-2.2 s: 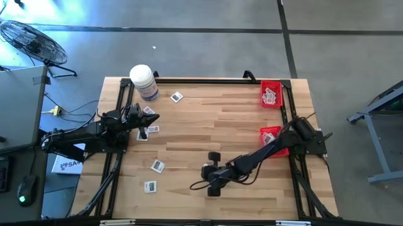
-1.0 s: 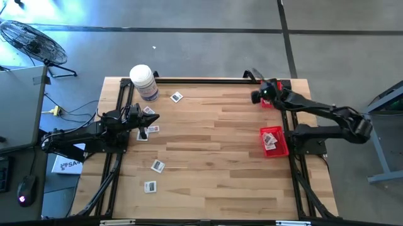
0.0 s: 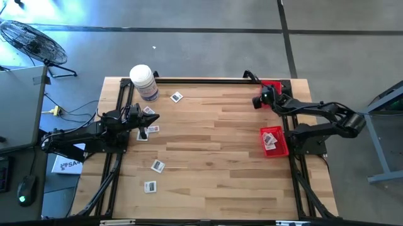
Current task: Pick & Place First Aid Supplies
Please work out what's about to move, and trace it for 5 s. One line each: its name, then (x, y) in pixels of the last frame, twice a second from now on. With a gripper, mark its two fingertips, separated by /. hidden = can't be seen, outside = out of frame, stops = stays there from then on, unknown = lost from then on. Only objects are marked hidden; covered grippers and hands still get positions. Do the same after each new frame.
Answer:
robot's left gripper: (159, 116)/(159, 116) (159, 116)/(159, 116) (159, 116)/(159, 116) (159, 116)/(159, 116) (159, 116)/(159, 116) (159, 116)/(159, 116) (159, 115)/(159, 115) (160, 110)/(160, 110) (165, 108)/(167, 110) (175, 99)/(178, 101) (179, 100)/(182, 102)
robot's right gripper: (264, 94)/(266, 93) (235, 83)/(237, 81) (196, 103)/(197, 101) (176, 121)/(177, 118) (176, 117)/(177, 114) (174, 116)/(174, 114) (173, 124)/(173, 123) (178, 117)/(178, 117) (181, 107)/(181, 107) (187, 105)/(187, 105) (191, 109)/(191, 109)

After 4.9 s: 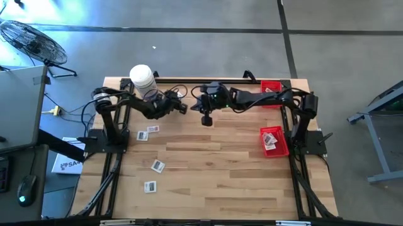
small white sachet: (176, 97) (186, 109) (191, 112) (193, 113) (194, 112) (193, 112) hidden hidden hidden hidden hidden
robot's left gripper: (178, 99)/(181, 100) (188, 113)/(190, 115) (190, 115)/(192, 119) (192, 116)/(194, 120) (190, 114)/(192, 118) (191, 112)/(193, 116) (189, 115)/(190, 117) (190, 116)/(190, 116) (192, 115)/(192, 115) (197, 115)/(197, 115) (202, 118)/(202, 118)
robot's right gripper: (191, 108)/(191, 108) (192, 111)/(192, 111) (192, 109)/(192, 109) (193, 110)/(193, 110) (195, 112)/(195, 112) (197, 114)/(197, 114) (196, 118)/(196, 118) (201, 117)/(201, 116) (205, 120)/(205, 120) (205, 120)/(205, 117) (202, 123)/(201, 116)

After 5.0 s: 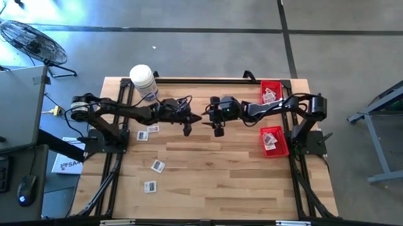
robot's left gripper: (202, 118)/(202, 118) (203, 118)/(203, 118) (195, 117)/(196, 121) (191, 118)/(193, 122) (192, 117)/(194, 122) (192, 117)/(194, 121) (194, 122)/(195, 127) (183, 121)/(185, 126) (149, 125)/(154, 128) (149, 134)/(153, 135) (144, 137)/(149, 138)
robot's right gripper: (202, 123)/(201, 116) (200, 122)/(200, 121) (216, 120)/(216, 120) (267, 128)/(267, 128) (272, 139)/(272, 139) (274, 137)/(274, 137) (269, 139)/(270, 137) (262, 128)/(263, 125) (222, 135)/(222, 131) (221, 131)/(221, 128) (221, 128)/(221, 125)

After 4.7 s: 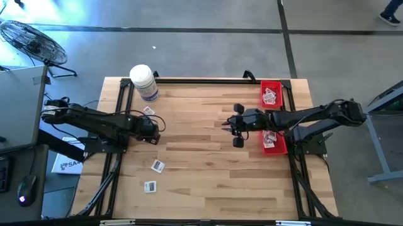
robot's left gripper: (145, 136)/(150, 137) (147, 138)/(152, 140) (167, 138)/(171, 141) (170, 139)/(173, 143) (169, 140)/(172, 145) (171, 142)/(172, 144) (177, 141)/(177, 141) (178, 141)/(178, 142) (171, 141)/(172, 145) (171, 139)/(172, 143) (173, 141)/(174, 141)
robot's right gripper: (221, 129)/(221, 126) (221, 128)/(221, 125) (221, 128)/(221, 125) (221, 127)/(221, 124) (221, 127)/(221, 124) (221, 127)/(221, 124) (213, 135)/(213, 132) (208, 138)/(208, 135) (207, 136)/(207, 133) stops

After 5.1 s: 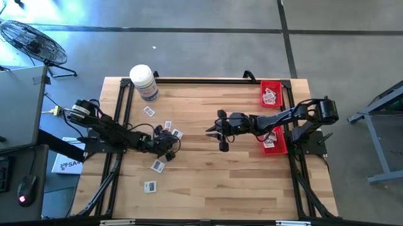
small white sachet: (177, 134) (181, 135) (181, 137) hidden hidden hidden (195, 141) (197, 142) (200, 143) (204, 144) hidden
robot's left gripper: (174, 141)/(174, 141) (180, 143)/(180, 143) (187, 141)/(189, 145) (185, 138)/(188, 143) (181, 138)/(182, 138) (183, 139)/(183, 139) (194, 141)/(194, 141) (203, 146)/(203, 146) (205, 145)/(205, 145) (204, 141)/(204, 146) (199, 132)/(201, 140)
robot's right gripper: (206, 135)/(205, 132) (195, 143)/(194, 137) (193, 144)/(192, 137) (193, 144)/(192, 137) (195, 144)/(194, 137) (203, 142)/(202, 136) (205, 142)/(204, 136) (203, 147)/(201, 140) (200, 145)/(200, 143) (207, 143)/(207, 143) (266, 130)/(266, 130)

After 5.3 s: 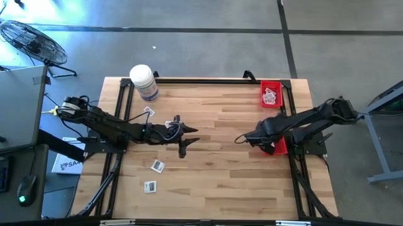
small white sachet: (167, 126) (167, 126) (167, 126) (167, 126) hidden (167, 126) (167, 126) (173, 127) (179, 130) (185, 134) (190, 137)
robot's left gripper: (198, 131)/(200, 139) (198, 132)/(199, 139) (196, 131)/(198, 138) (173, 140)/(174, 146) (165, 128)/(171, 131) (163, 121)/(169, 122) (166, 121)/(169, 121) (172, 124)/(176, 124) (179, 125)/(179, 125) (192, 129)/(192, 129) (187, 135)/(187, 135)
robot's right gripper: (277, 134)/(277, 134) (276, 134)/(276, 133) (276, 137)/(277, 134) (255, 128)/(256, 122) (219, 139)/(218, 133) (218, 139)/(217, 133) (217, 139)/(217, 133) (216, 139)/(216, 132) (216, 139)/(216, 133) (214, 140)/(213, 134) (209, 144)/(208, 138)

